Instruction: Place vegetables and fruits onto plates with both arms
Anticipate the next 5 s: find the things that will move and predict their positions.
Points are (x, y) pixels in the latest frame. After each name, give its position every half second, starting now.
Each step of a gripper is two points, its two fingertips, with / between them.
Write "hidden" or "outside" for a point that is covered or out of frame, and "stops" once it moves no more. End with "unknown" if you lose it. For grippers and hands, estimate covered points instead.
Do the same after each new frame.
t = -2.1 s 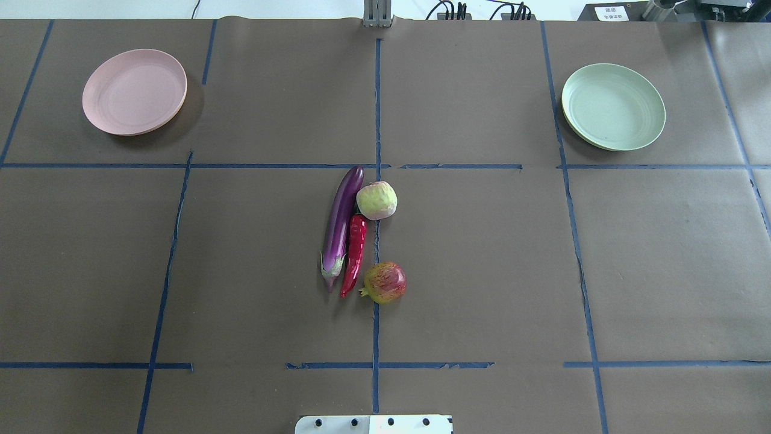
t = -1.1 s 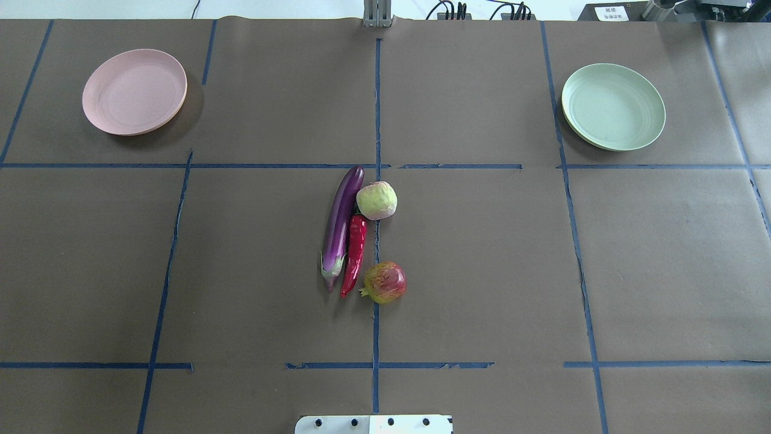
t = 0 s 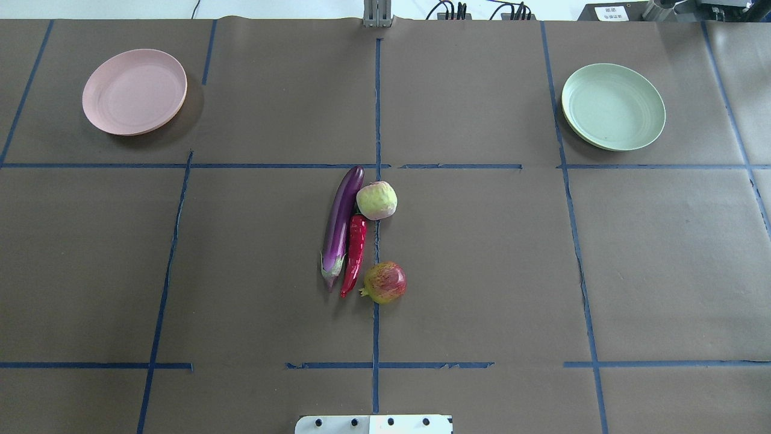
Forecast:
red-green pomegranate: (384, 282) (384, 282) (384, 282) (384, 282) (384, 282) (384, 282) (384, 282) (385, 282) (408, 264) (431, 247) (497, 199)
robot's right gripper: outside outside (655, 209)/(698, 215) (500, 209)/(544, 224) (417, 246)/(459, 275) (384, 248)/(420, 282) (372, 257)/(406, 291) (373, 264)/(406, 298) (374, 270)/(407, 303) (395, 253)/(423, 279) (477, 186)/(512, 204)

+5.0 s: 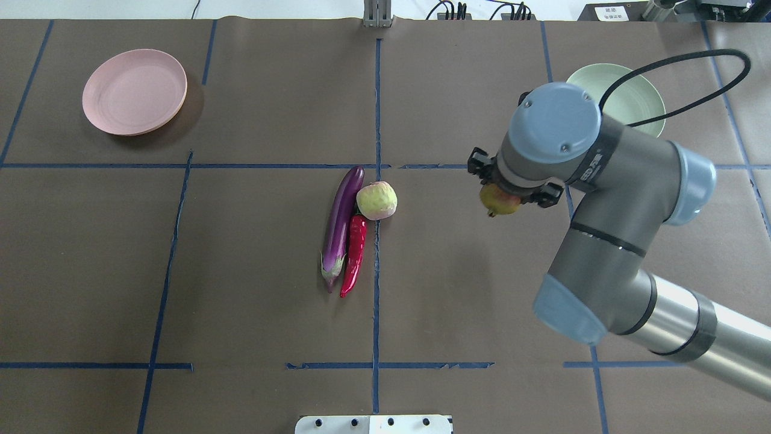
red-green pomegranate: (501, 197) (567, 151) (616, 118) (629, 118) (635, 125) (639, 125) (632, 124) (631, 124) (631, 124) (631, 124) hidden
purple eggplant: (341, 225) (341, 225) (341, 225) (341, 225) (341, 225) (341, 225) (341, 225) (341, 225) (341, 225) (334, 215) (268, 146)
robot's left gripper: outside outside outside outside outside/(21, 147) (118, 158)/(164, 157) (228, 197)/(274, 202) (296, 222)/(337, 225) (314, 231)/(351, 232) (325, 223)/(341, 224) (277, 153)/(293, 152)
robot's right gripper: (481, 184)/(516, 201) (571, 128)/(608, 134) (609, 109)/(644, 110) (598, 109)/(640, 110) (574, 118)/(618, 124) (558, 120)/(602, 131) (543, 131)/(587, 144) (499, 161)/(544, 176) (489, 169)/(534, 183) (488, 170)/(534, 184) (478, 173)/(523, 188)

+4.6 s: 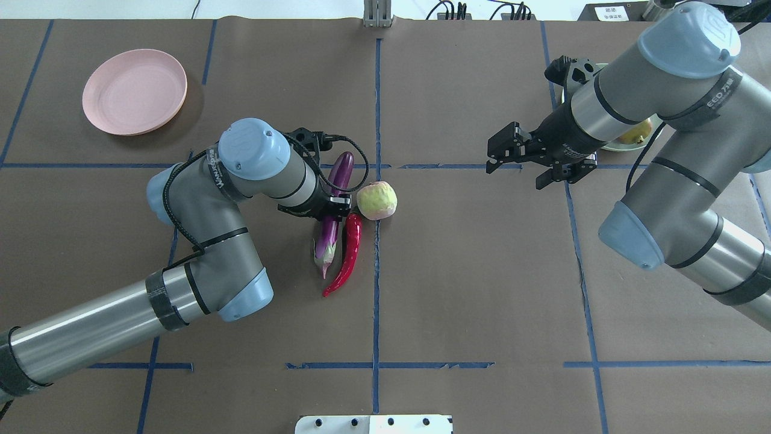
purple eggplant: (333, 212) (251, 130) (161, 78) (120, 77) (112, 81) stops
pale green peach: (377, 200) (377, 200) (377, 200) (377, 200) (377, 200) (377, 200) (380, 199) (396, 190) (454, 151) (540, 99) (589, 78)
robot's left gripper: (322, 215)/(338, 215) (254, 136)/(271, 133) (141, 82)/(155, 80) (89, 78)/(108, 78) (85, 68)/(132, 68) (100, 69)/(146, 69) (100, 73)/(146, 72) (102, 73)/(148, 73) (163, 105)/(206, 99) (238, 146)/(280, 136) (288, 187)/(331, 181)
robot's right gripper: (488, 170)/(534, 184) (466, 175)/(512, 191) (394, 182)/(439, 201) (367, 182)/(410, 200) (356, 192)/(398, 209) (354, 198)/(395, 213) (356, 194)/(396, 208) (365, 194)/(400, 206) (430, 147)/(467, 157) (530, 91)/(567, 97) (577, 70)/(614, 74)

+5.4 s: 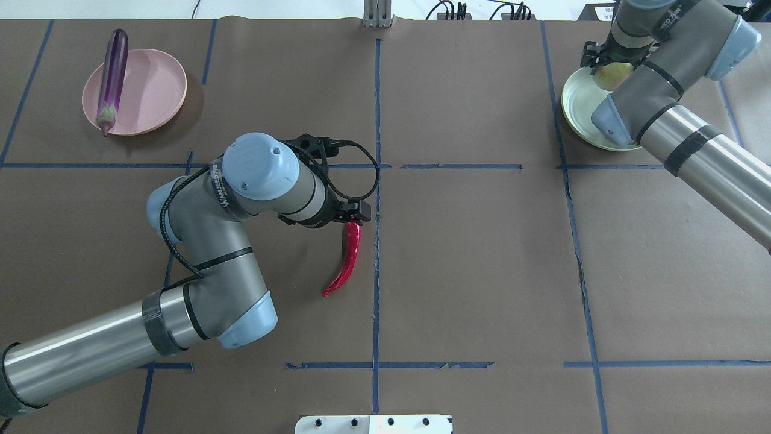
red chili pepper: (348, 254) (348, 254) (332, 229) (307, 188) (253, 145) (155, 97) (146, 99) (140, 102) stops
robot's left gripper: (317, 224)/(361, 222) (339, 239)/(380, 239) (349, 237)/(372, 238) (346, 204)/(359, 204) (243, 116)/(256, 114) (155, 85)/(168, 84) (131, 80)/(151, 79) (88, 66)/(133, 65) (3, 82)/(52, 93) outside outside
robot's right gripper: (593, 72)/(631, 73) (587, 67)/(632, 66) (581, 67)/(625, 68) (577, 66)/(621, 67) (569, 81)/(613, 86) (581, 106)/(624, 113) (591, 115)/(634, 121) (627, 108)/(671, 118) (702, 119)/(747, 123) outside outside

